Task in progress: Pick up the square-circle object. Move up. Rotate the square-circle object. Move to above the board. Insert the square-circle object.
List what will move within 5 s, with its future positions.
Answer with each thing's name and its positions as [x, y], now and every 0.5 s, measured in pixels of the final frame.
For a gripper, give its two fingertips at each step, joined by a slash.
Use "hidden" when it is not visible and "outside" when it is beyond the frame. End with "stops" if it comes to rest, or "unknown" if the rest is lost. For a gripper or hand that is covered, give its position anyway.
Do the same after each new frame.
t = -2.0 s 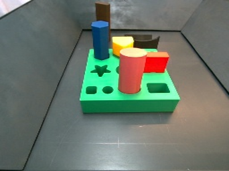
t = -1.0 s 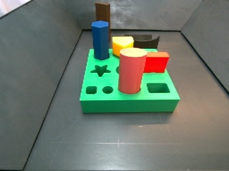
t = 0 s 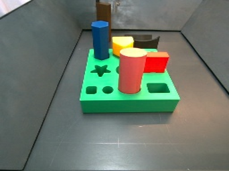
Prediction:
brown square-circle peg: [104, 22] [104, 22] [103, 22] [103, 22] [104, 21] [104, 16] [104, 11] [103, 10] stops
gripper: [115, 12]/[99, 7] [114, 16]/[98, 10] [113, 17]/[97, 12] [106, 15]/[99, 13] [107, 14]/[100, 12] [108, 11]/[100, 9] outside outside outside outside outside

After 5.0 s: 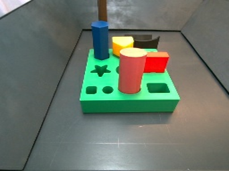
brown square-circle peg: [103, 9] [102, 10] [101, 10] [101, 10] [101, 10] [100, 10] [99, 10] [100, 20] [101, 30] stops
gripper: outside outside outside outside outside outside outside [95, 11]/[106, 11] [96, 23]/[107, 23] [97, 23]/[107, 24] [91, 23]/[113, 24]

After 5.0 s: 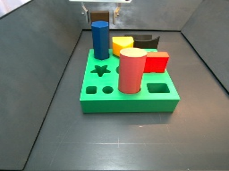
gripper: [91, 23]/[113, 24] [89, 8]/[114, 8] [88, 2]/[113, 0] [89, 3]/outside [92, 4]/outside [95, 4]/outside [100, 4]/outside [105, 4]/outside [108, 4]/outside [111, 3]/outside [113, 2]/[88, 1]

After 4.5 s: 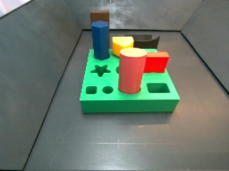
brown square-circle peg: [100, 31] [100, 31] [100, 31] [100, 30] [98, 24] [95, 13] [93, 7] [93, 6] [96, 7] [100, 10] [99, 18]
gripper: [111, 3]/outside [113, 2]/[88, 1] [112, 4]/[87, 4] [112, 21]/[89, 20] [105, 20]/[95, 20] outside outside outside outside outside outside

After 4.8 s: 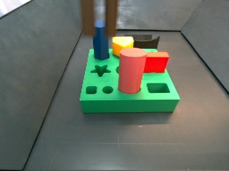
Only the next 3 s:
brown square-circle peg: [99, 13] [99, 27] [99, 42] [99, 55] [99, 60] [100, 66] [99, 66]
gripper: outside [105, 15]/[83, 14] [111, 37]/[92, 36] [111, 47]/[92, 46] [111, 54]/[93, 52] [111, 60]/[94, 58] [111, 60]/[93, 58]

